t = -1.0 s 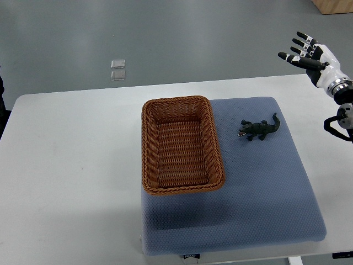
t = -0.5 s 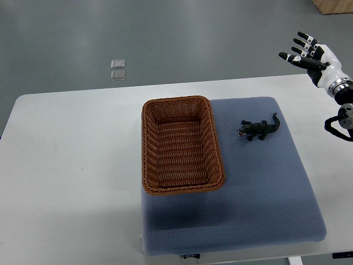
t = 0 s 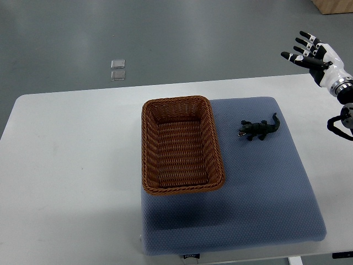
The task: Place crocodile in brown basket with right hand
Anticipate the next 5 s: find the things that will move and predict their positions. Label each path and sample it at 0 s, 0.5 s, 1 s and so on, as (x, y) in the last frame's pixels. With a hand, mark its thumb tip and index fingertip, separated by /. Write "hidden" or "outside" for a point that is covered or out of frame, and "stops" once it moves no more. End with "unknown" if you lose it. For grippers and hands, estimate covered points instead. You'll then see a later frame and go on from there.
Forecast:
dark green toy crocodile: (259, 129) (259, 129) (259, 129) (259, 129) (259, 129) (259, 129) (259, 129) (259, 129) (259, 129) (258, 129) (258, 118)
right robot hand: (281, 54)/(300, 33) (281, 55)/(299, 33) (280, 54)/(299, 32) (270, 65)/(285, 35) (262, 98)/(257, 62) (262, 122)/(246, 87) (267, 133)/(247, 103) (270, 140)/(247, 115) (267, 140)/(242, 117) (264, 142)/(237, 122) (262, 132)/(238, 112)

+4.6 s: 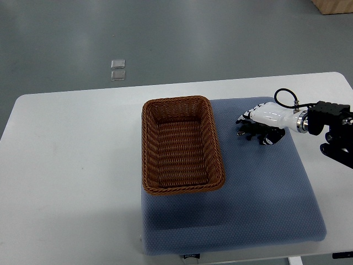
dark green toy crocodile: (258, 129) (258, 115) (258, 102) (235, 98) (178, 107) (174, 136) (178, 134) stops
right robot hand: (263, 142)/(237, 123) (261, 130)/(239, 109) (259, 117)/(240, 96) (239, 112)/(221, 90) (189, 122)/(167, 95) (184, 149)/(156, 131) (191, 138)/(162, 116) (197, 123)/(166, 94) (224, 90)/(214, 54) (263, 69)/(274, 42) (271, 68)/(289, 46)

